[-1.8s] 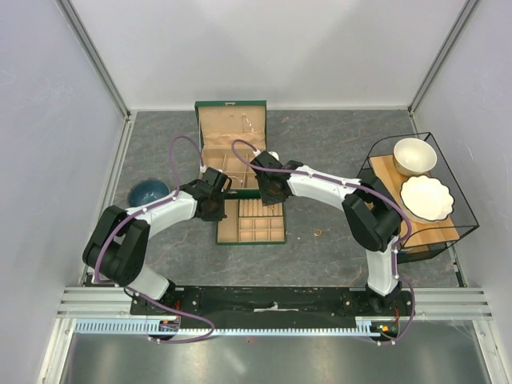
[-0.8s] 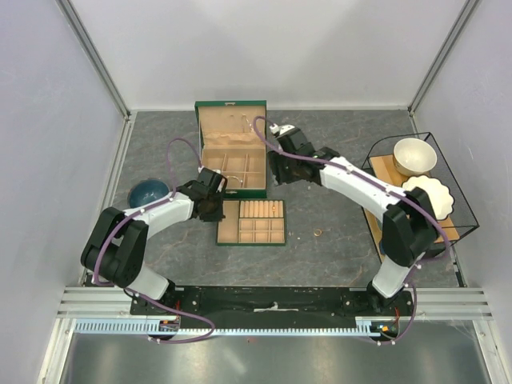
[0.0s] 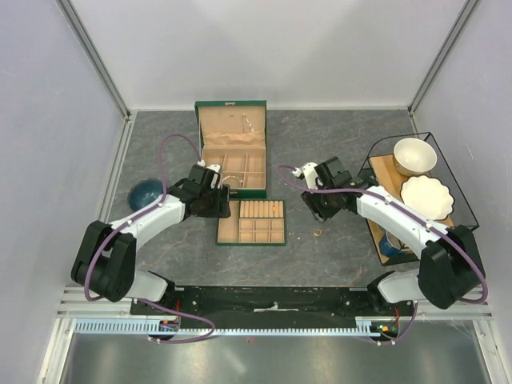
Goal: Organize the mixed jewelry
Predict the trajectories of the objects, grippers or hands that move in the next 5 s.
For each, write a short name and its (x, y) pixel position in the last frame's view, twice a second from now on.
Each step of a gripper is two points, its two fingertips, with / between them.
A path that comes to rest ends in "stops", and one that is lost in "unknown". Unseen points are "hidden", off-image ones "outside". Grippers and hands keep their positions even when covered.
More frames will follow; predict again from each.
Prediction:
gold ring: (318, 233) (318, 233) (318, 233) (318, 233) (318, 233) (315, 224) (301, 195) (281, 160) (276, 162) stops
robot's left gripper: (212, 213)/(229, 213) (211, 207)/(229, 208) (211, 207)/(229, 208) (212, 207)/(230, 208) (212, 207)/(230, 207) (213, 206)/(230, 207) (232, 202)/(245, 204) (257, 169)/(268, 171) (263, 170)/(274, 172) (271, 165)/(276, 166) (273, 166)/(275, 167)
robot's right gripper: (315, 218)/(323, 211) (318, 231)/(324, 227) (319, 232)/(323, 229) (319, 232)/(322, 229) (319, 231)/(321, 229) (320, 229)/(320, 229) (301, 181)/(301, 181) (284, 160)/(284, 160) (278, 161)/(278, 161) stops

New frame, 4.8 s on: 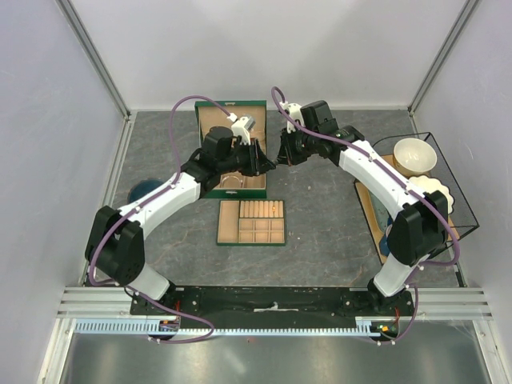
robot's right gripper: (277, 162)/(277, 162) (277, 164)/(277, 164) (277, 164)/(277, 164) (277, 164)/(277, 164) (277, 166)/(284, 162) (278, 163)/(287, 159) (279, 168)/(283, 165) (273, 161)/(275, 160) (272, 162)/(273, 161) (269, 163)/(270, 163) (269, 164)/(269, 164)

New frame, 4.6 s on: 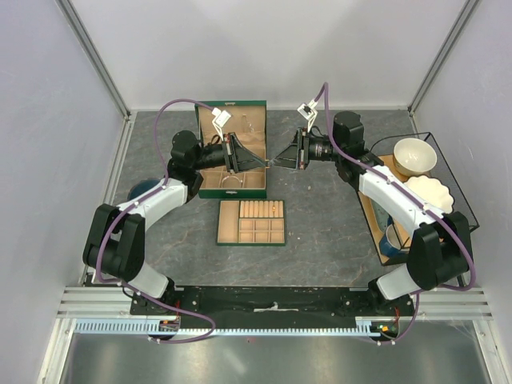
gold ring: (269, 164) (269, 164) (271, 166) (274, 171) (269, 191) (264, 198) (260, 202) (260, 205) stops
robot's left gripper: (268, 163)/(268, 163) (268, 163)/(268, 163) (267, 164)/(268, 165) (249, 159)/(253, 160) (221, 179)/(231, 180) (212, 189)/(223, 191) (212, 196)/(222, 198) (216, 200)/(225, 202) (217, 201)/(226, 202) stops
robot's right gripper: (269, 164)/(270, 163) (269, 164)/(269, 164) (271, 165)/(271, 165) (278, 170)/(278, 170) (271, 192)/(271, 192) (265, 198)/(265, 198) (260, 202)/(260, 202) (261, 205)/(261, 205) (262, 206)/(262, 206) stops

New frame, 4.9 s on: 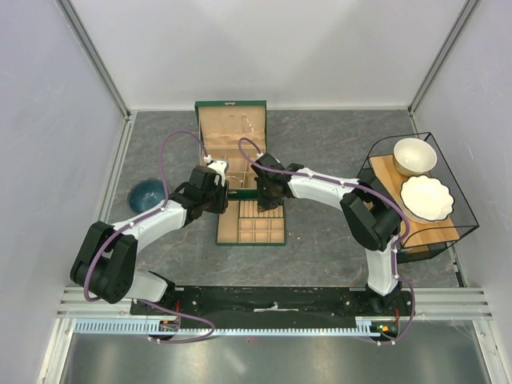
robot's left gripper: (219, 202)/(227, 204) (220, 202)/(228, 204) (223, 202)/(230, 204) (225, 202)/(231, 204) (225, 203)/(231, 204) (226, 201)/(232, 203) (227, 194)/(235, 197) (222, 186)/(236, 192) (211, 176)/(229, 185) (207, 175)/(226, 184) (205, 175)/(226, 184)
robot's right gripper: (261, 209)/(261, 209) (260, 206)/(260, 206) (259, 205)/(259, 205) (258, 205)/(258, 205) (256, 205)/(260, 204) (251, 191)/(256, 190) (261, 170)/(273, 166) (305, 184)/(318, 177) (306, 187)/(322, 177) (306, 191)/(318, 184) (302, 189)/(314, 182)

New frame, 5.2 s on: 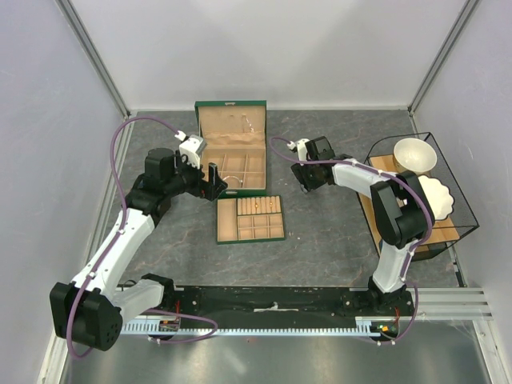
robot's left gripper: (205, 174)/(226, 184) (204, 174)/(225, 183) (204, 174)/(225, 183) (203, 174)/(224, 183) (203, 174)/(224, 183) (201, 173)/(222, 182) (186, 170)/(209, 175) stops
robot's right gripper: (303, 189)/(313, 182) (304, 189)/(311, 184) (306, 189)/(311, 186) (308, 189)/(309, 188) (307, 188)/(308, 187) (290, 188)/(291, 187) (265, 208)/(266, 207) (260, 220)/(261, 219) stops

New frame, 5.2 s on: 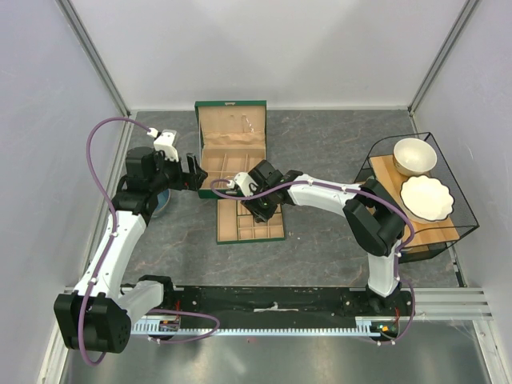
robot's right gripper: (257, 221)/(258, 217) (259, 221)/(261, 217) (272, 222)/(275, 216) (291, 232)/(294, 225) (289, 236)/(292, 226) (287, 236)/(290, 227) (287, 237)/(290, 229) (288, 237)/(290, 230) (288, 236)/(290, 231) (287, 231)/(288, 230) (274, 216)/(274, 215)

